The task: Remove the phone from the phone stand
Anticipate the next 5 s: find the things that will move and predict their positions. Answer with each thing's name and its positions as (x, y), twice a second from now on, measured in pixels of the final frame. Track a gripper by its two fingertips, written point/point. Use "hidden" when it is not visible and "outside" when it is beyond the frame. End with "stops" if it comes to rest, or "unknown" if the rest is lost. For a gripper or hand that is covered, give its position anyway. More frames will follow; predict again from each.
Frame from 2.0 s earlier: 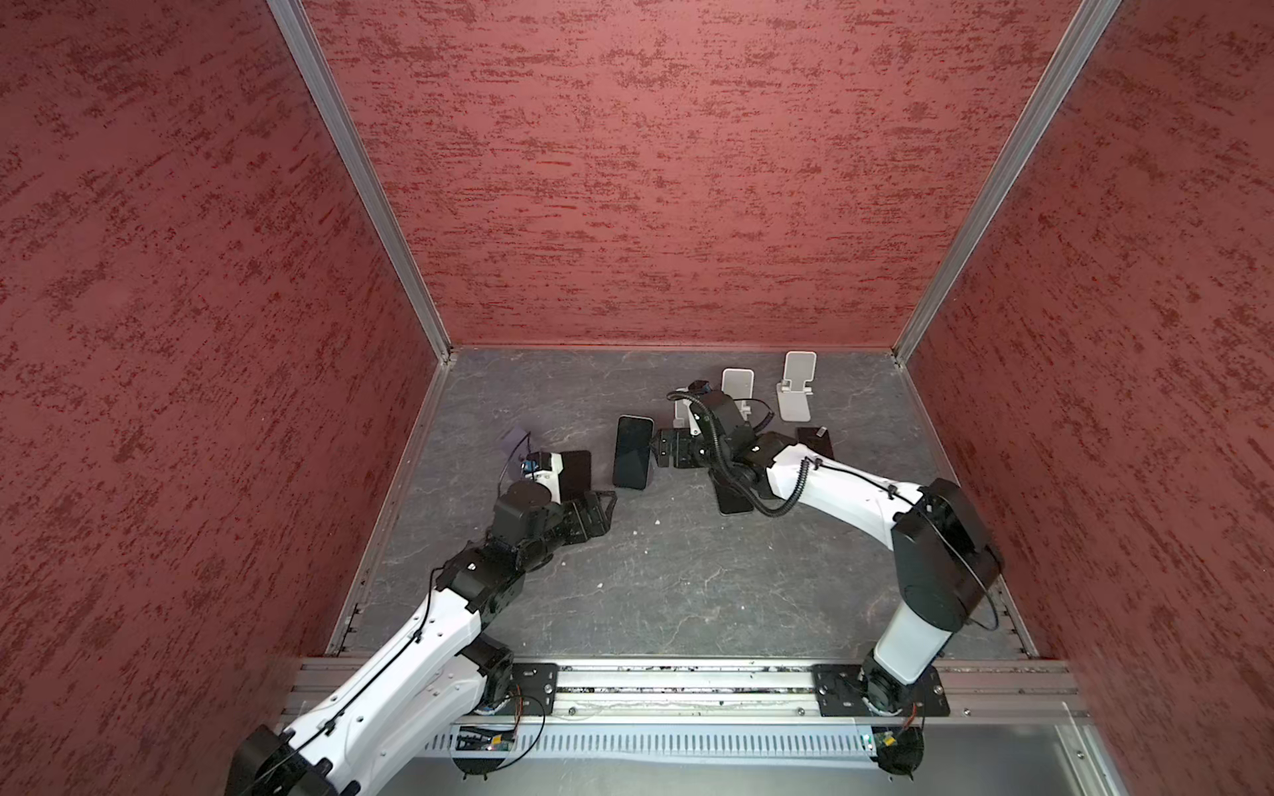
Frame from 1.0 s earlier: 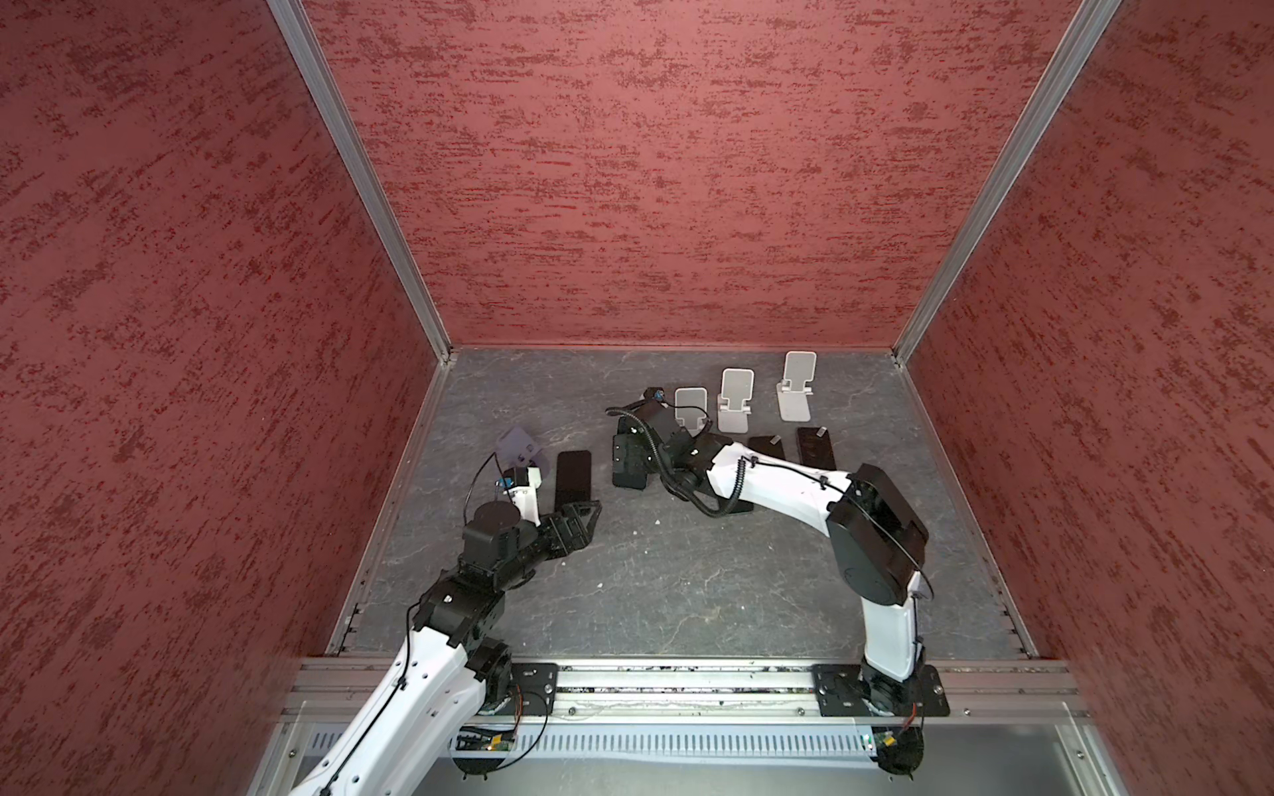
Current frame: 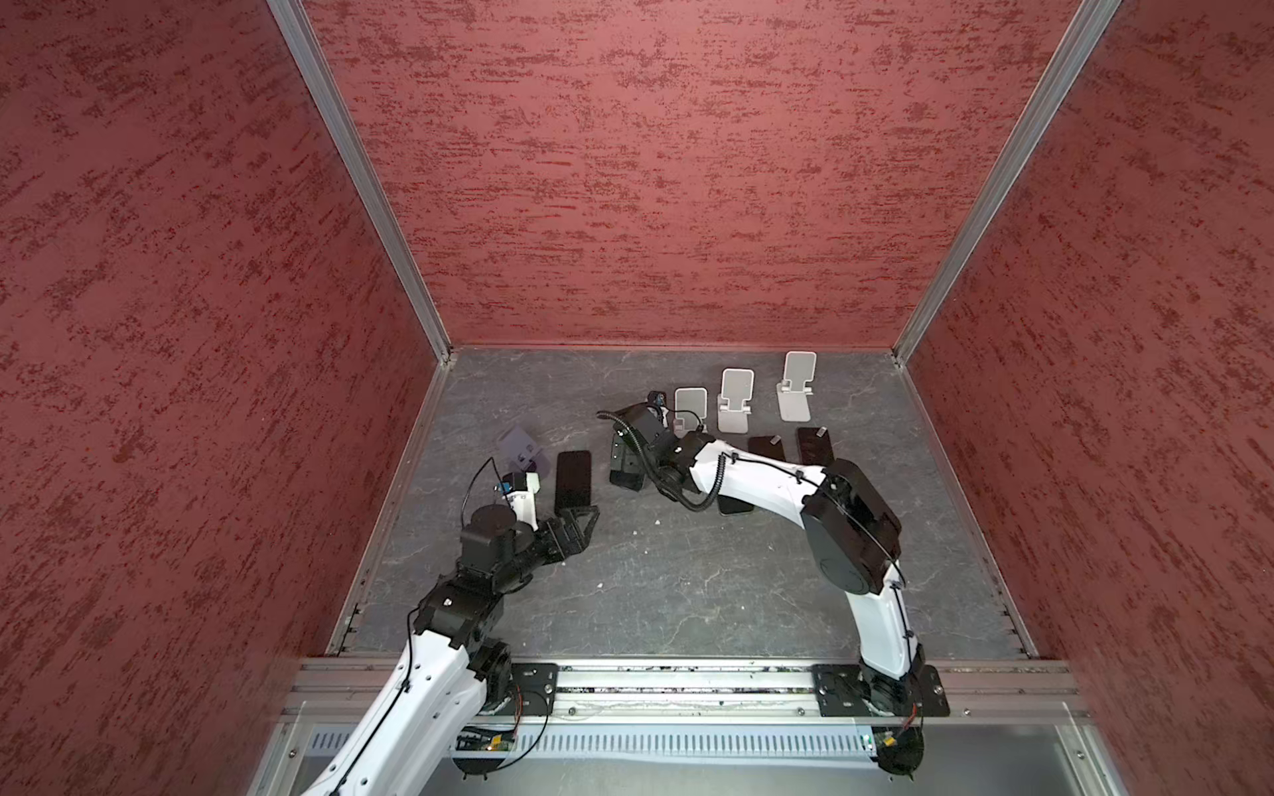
robot's left gripper: (562, 522)/(598, 511) (562, 524)/(598, 514) (562, 530)/(597, 519) (564, 531)/(601, 524) (580, 506)/(622, 508) (601, 470)/(642, 482) (611, 447)/(650, 466) stops
robot's right gripper: (619, 447)/(665, 450) (619, 447)/(665, 451) (614, 451)/(660, 454) (620, 441)/(667, 444) (645, 419)/(694, 420) (679, 425)/(728, 424) (692, 429)/(740, 428) stops

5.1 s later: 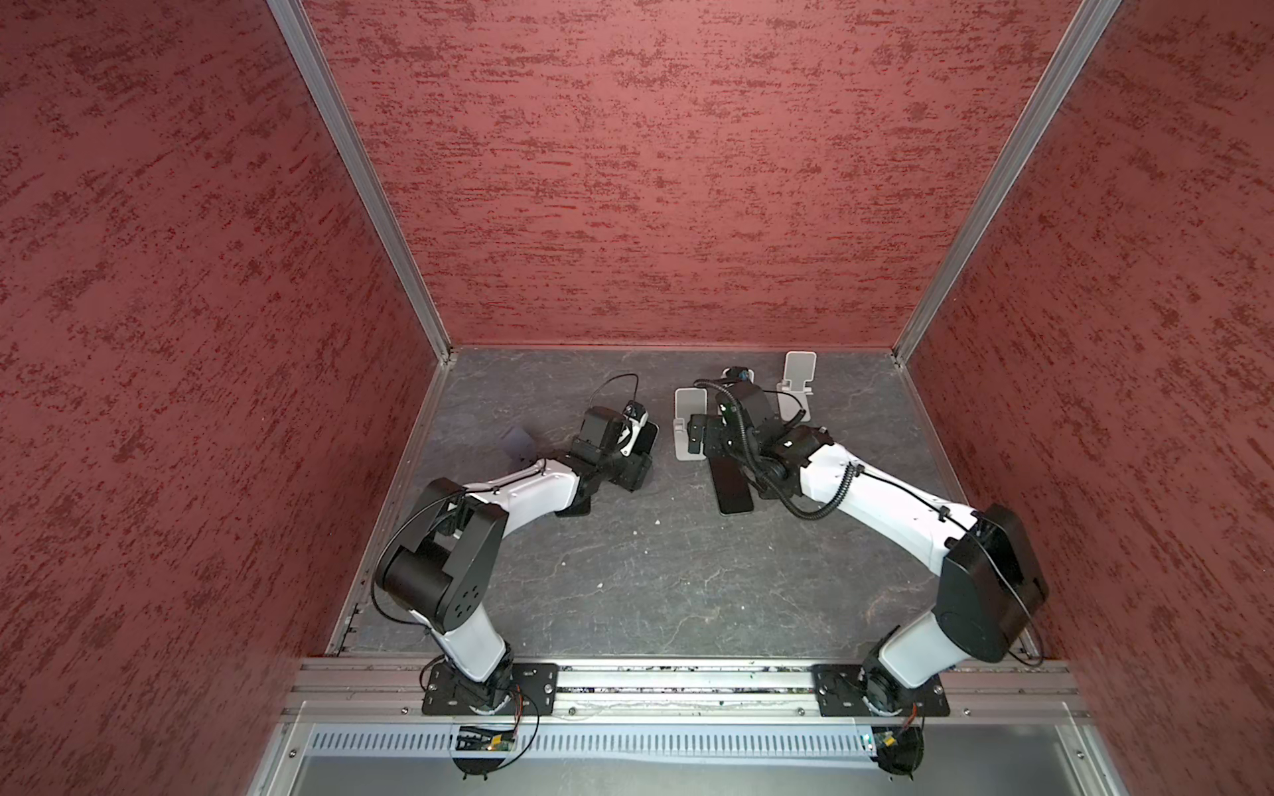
black phone: (635, 456) (634, 448) (638, 450) (652, 465) (665, 480) (677, 494) (689, 503) (684, 508) stops
robot's left gripper: (620, 447)/(650, 463) (618, 449)/(647, 464) (619, 436)/(651, 450) (626, 460)/(662, 468) (642, 480)/(680, 483) (662, 486)/(699, 489) (672, 499)/(708, 503) (668, 509)/(703, 510) (665, 510)/(700, 509) stops
robot's right gripper: (691, 426)/(738, 427) (690, 426)/(737, 427) (690, 426)/(738, 427) (715, 418)/(763, 421) (740, 425)/(788, 430) (756, 425)/(805, 432) (764, 428)/(812, 436) stops

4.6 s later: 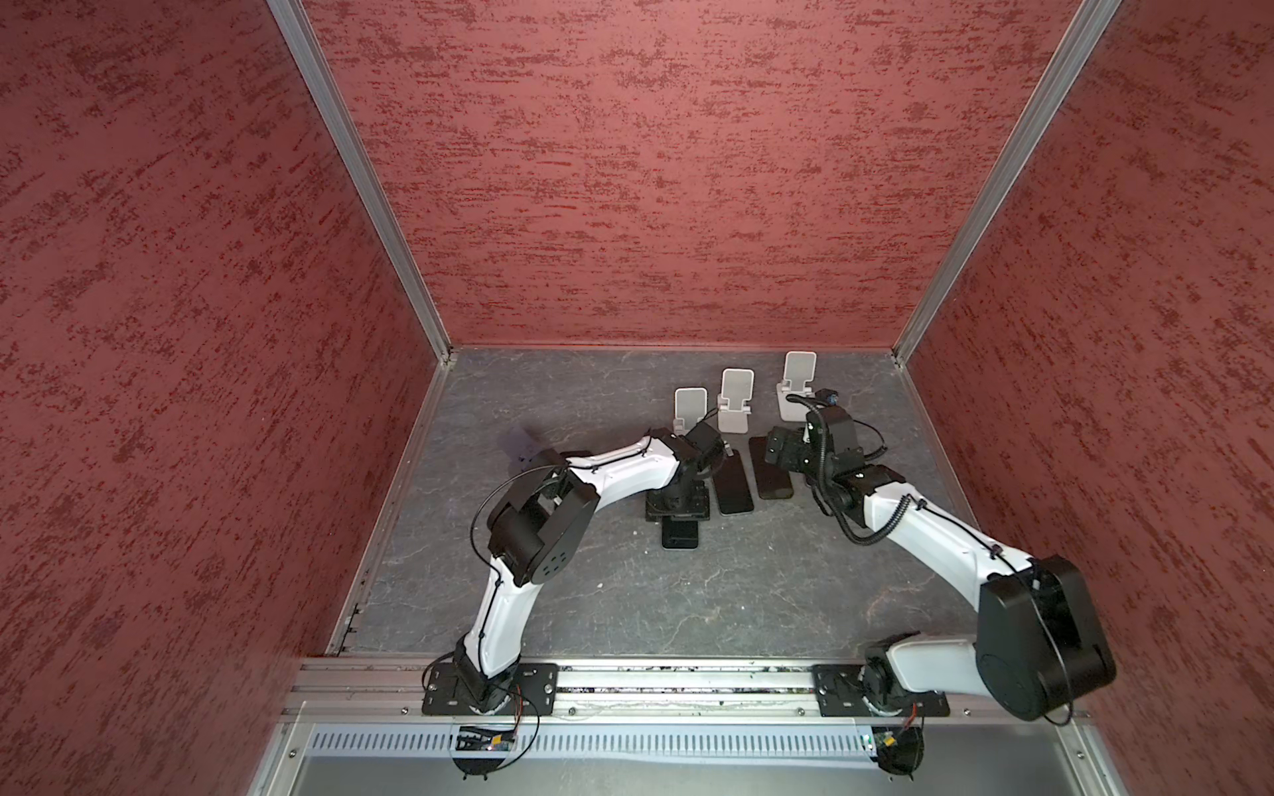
robot's left gripper: (664, 519)/(699, 518) (665, 519)/(700, 519) (659, 519)/(693, 521) (656, 518)/(694, 521) (654, 516)/(695, 519) (664, 497)/(710, 502) (665, 477)/(714, 487) (642, 472)/(690, 483) (614, 456)/(660, 464) (610, 454)/(655, 463) (607, 464)/(647, 474)

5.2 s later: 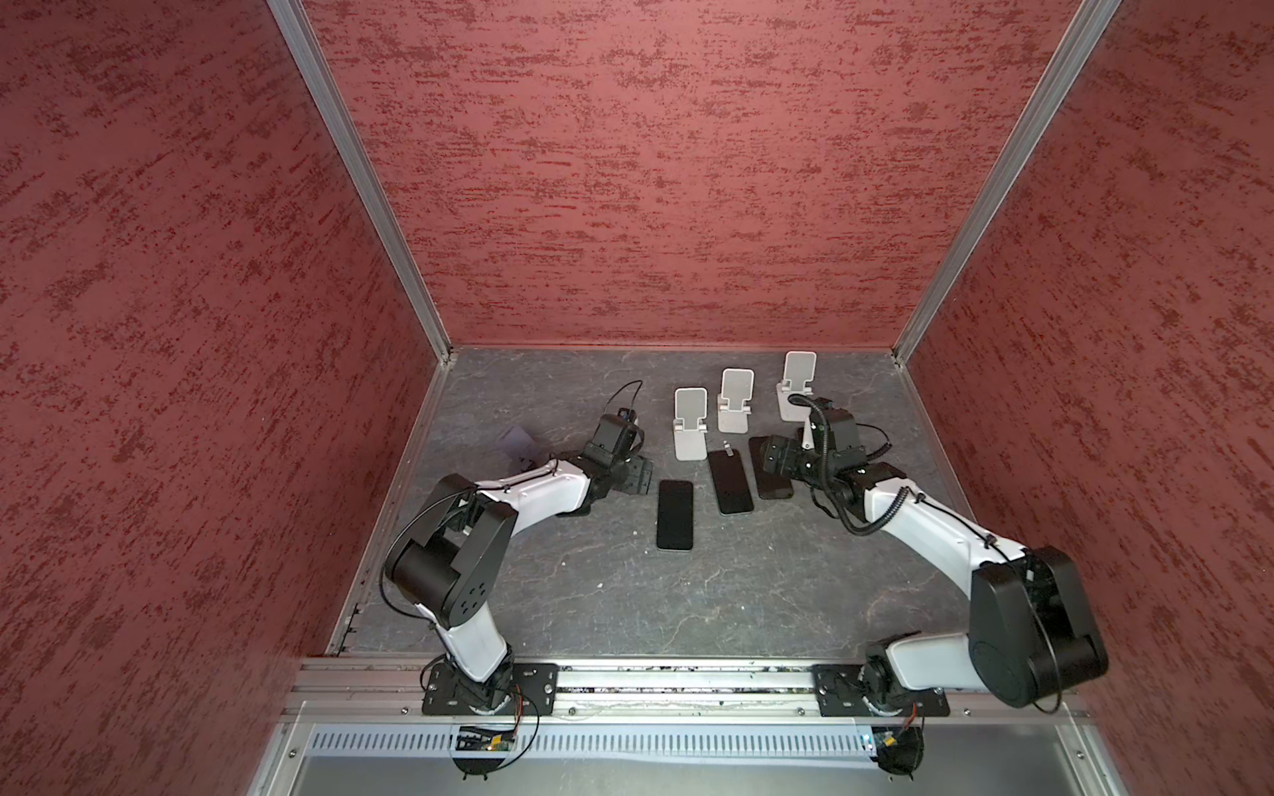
purple-grey phone stand: (631, 472) (631, 472) (638, 446) stops
robot's left gripper: (609, 462)/(647, 471) (615, 462)/(642, 468) (619, 437)/(646, 441) (623, 429)/(650, 432) (618, 436)/(652, 439) (612, 421)/(657, 424) (582, 435)/(631, 441) (510, 462)/(563, 456) (489, 479)/(542, 470) (477, 472)/(529, 461) (467, 476)/(516, 463)
robot's right gripper: (763, 448)/(806, 458) (762, 445)/(805, 455) (762, 446)/(805, 456) (762, 446)/(805, 456) (762, 446)/(805, 456) (765, 446)/(810, 453) (785, 430)/(834, 432) (795, 434)/(845, 432) (820, 431)/(869, 433) (834, 447)/(883, 454) (835, 444)/(884, 451)

